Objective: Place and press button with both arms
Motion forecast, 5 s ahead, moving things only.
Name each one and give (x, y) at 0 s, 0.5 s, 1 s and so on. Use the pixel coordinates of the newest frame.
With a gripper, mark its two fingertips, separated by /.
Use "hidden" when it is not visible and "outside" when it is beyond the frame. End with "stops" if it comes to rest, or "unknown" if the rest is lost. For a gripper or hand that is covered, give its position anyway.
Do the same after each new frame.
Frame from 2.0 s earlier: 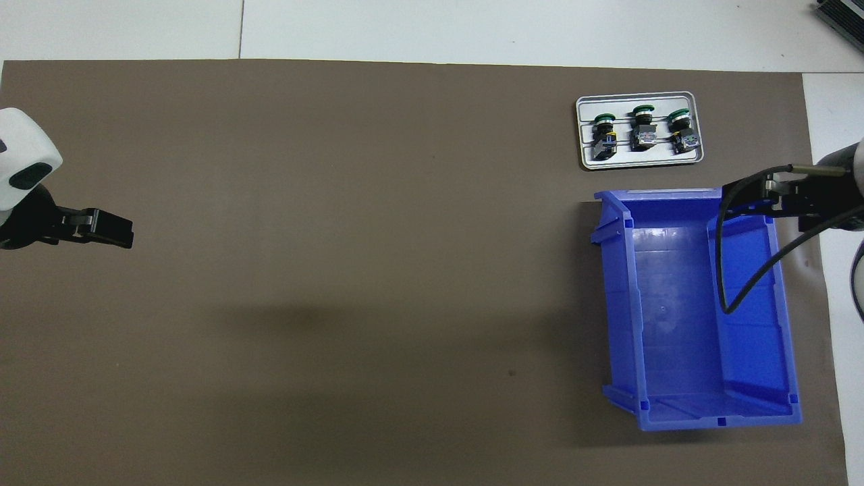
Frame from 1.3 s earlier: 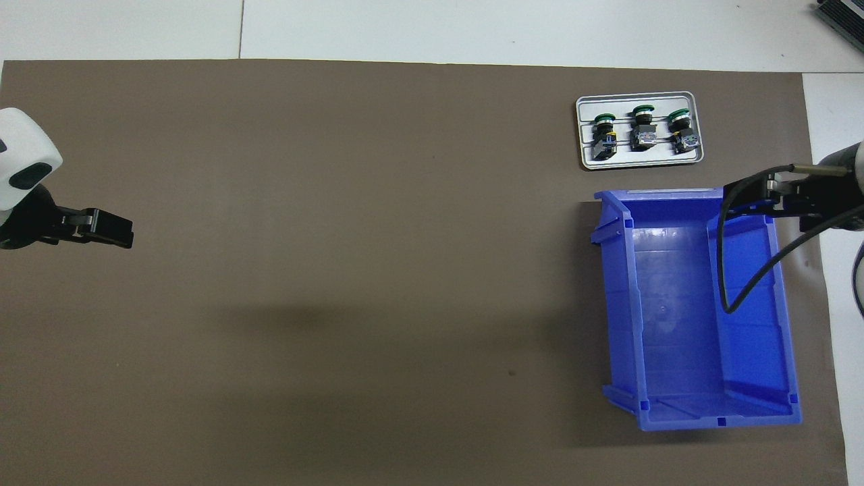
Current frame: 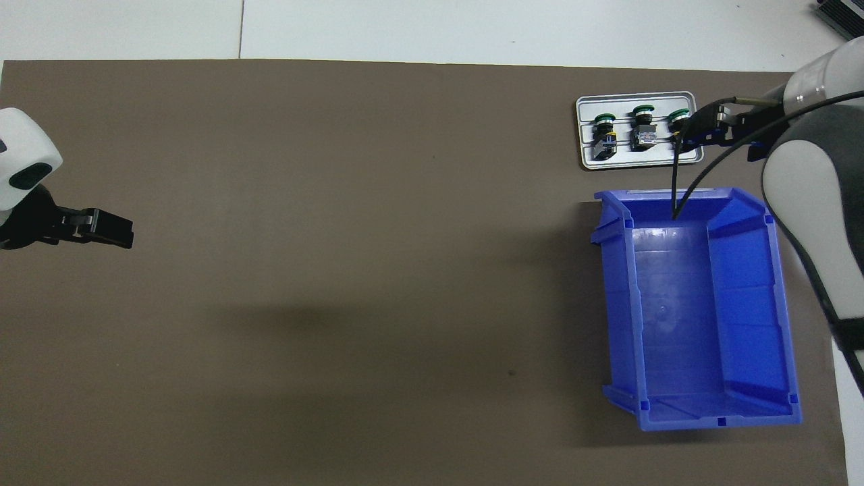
robot's right gripper: (752, 154)/(690, 145) (709, 115)/(657, 110) (681, 111)/(635, 108) (678, 109)/(636, 108) (680, 105)/(641, 104) (666, 114)/(632, 114) (658, 118)/(637, 117) (667, 104)/(651, 102) (625, 113)/(609, 105) (531, 146)/(522, 130) (442, 196)/(438, 178)

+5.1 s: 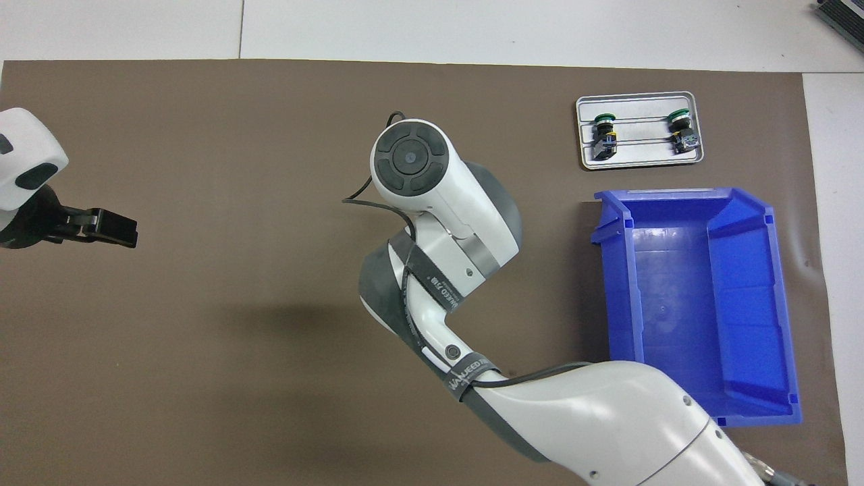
robot's left gripper: (133, 239)/(63, 236) (138, 235)/(73, 216) (157, 252)/(109, 212) (172, 266)/(149, 208) (163, 268)/(158, 203) (218, 267)/(213, 206) (321, 284)/(312, 230) (380, 296)/(369, 249) (395, 285)/(386, 238) (409, 297)/(401, 251) (407, 298)/(400, 257)
robot's right gripper: (427, 207)/(424, 189) (398, 244)/(398, 226) (405, 263)/(405, 247) (404, 272)/(405, 242) (422, 259)/(417, 210) (498, 242)/(479, 190) (636, 225)/(599, 174) (750, 214)/(691, 174) (804, 213)/(730, 193) (811, 215)/(734, 205) (799, 228)/(724, 222)

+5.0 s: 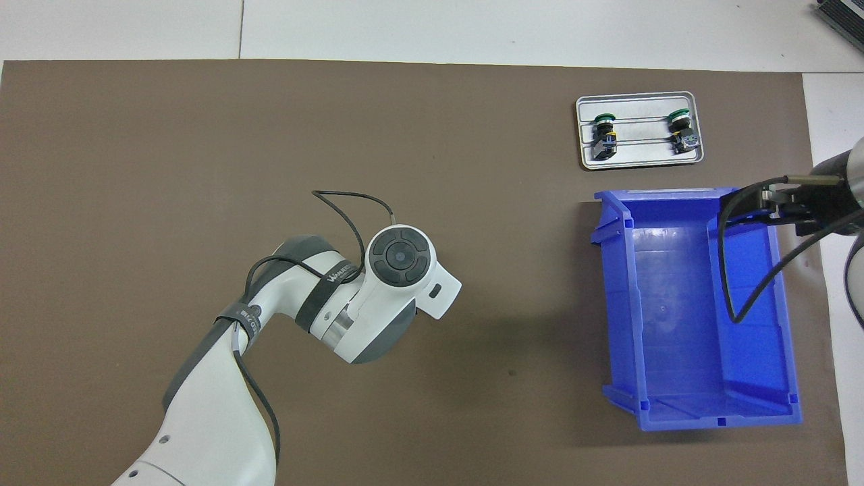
robot's left gripper: (407, 298)/(400, 256) (407, 293)/(402, 261) (403, 286)/(399, 254) (400, 283)/(398, 251) (399, 283)/(400, 251) (396, 278)/(397, 258) (397, 274)/(397, 257) (400, 265)/(399, 258) (400, 262)/(399, 258) (392, 253)/(392, 250) (392, 241)/(391, 238)

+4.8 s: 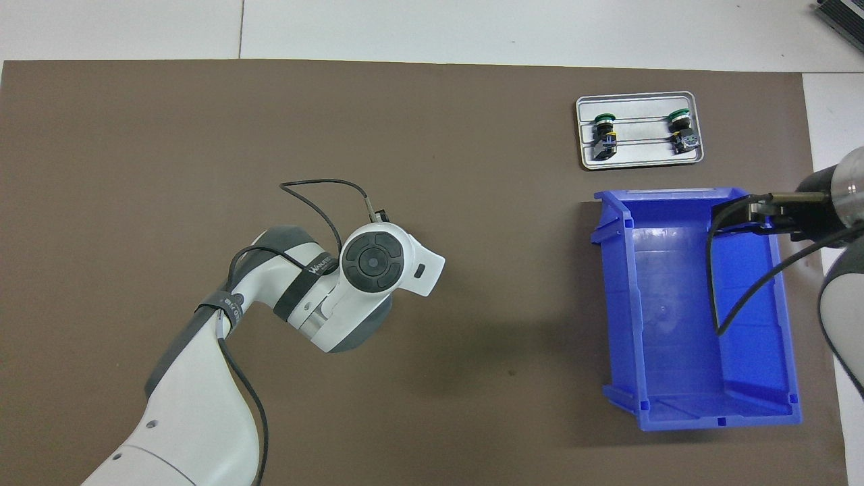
green push button: hidden hidden (385, 217) (384, 219) (380, 212) (371, 211) (367, 219) (367, 222) (367, 219) (363, 225) (361, 224)
robot's left gripper: (393, 248)/(391, 245) (390, 231)/(389, 227) (390, 219)/(389, 216) (390, 215)/(388, 212) (390, 199)/(387, 196) (379, 202)/(376, 200) (376, 212)/(373, 209) (378, 219)/(369, 211) (379, 218)/(365, 205) (376, 221)/(363, 209) (370, 226)/(362, 218)

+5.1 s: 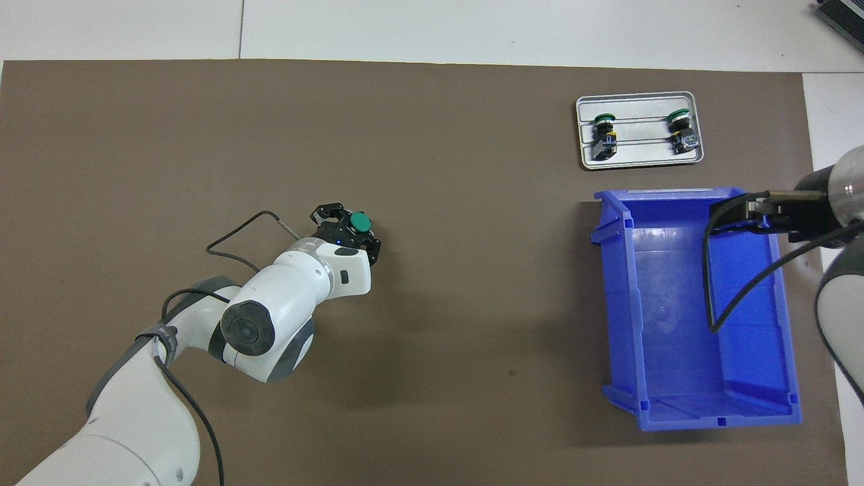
green push button: (360, 223) (351, 213) (332, 212) (328, 211) (311, 202) (301, 207) (302, 225) (321, 241) (335, 260) (337, 272) (336, 282)
robot's left gripper: (369, 223)/(362, 216) (360, 217)/(356, 211) (340, 218)/(337, 212) (339, 221)/(336, 214) (314, 206)/(310, 198) (311, 221)/(306, 213) (326, 234)/(320, 224) (344, 241)/(337, 231) (357, 261)/(349, 249) (359, 272)/(352, 260) (360, 287)/(349, 268)

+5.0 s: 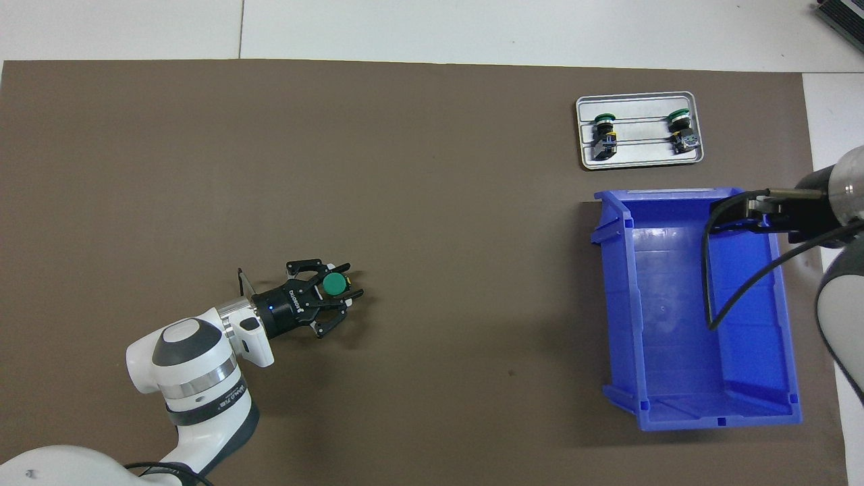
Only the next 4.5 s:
robot's left gripper: (360, 288)/(349, 267) (358, 293)/(340, 259) (357, 298)/(335, 257) (344, 290)/(320, 250) (335, 281)/(307, 242) (358, 297)/(333, 257) (368, 297)/(341, 257) (379, 249)/(343, 214) (338, 159)/(299, 143) (233, 48)/(217, 72)

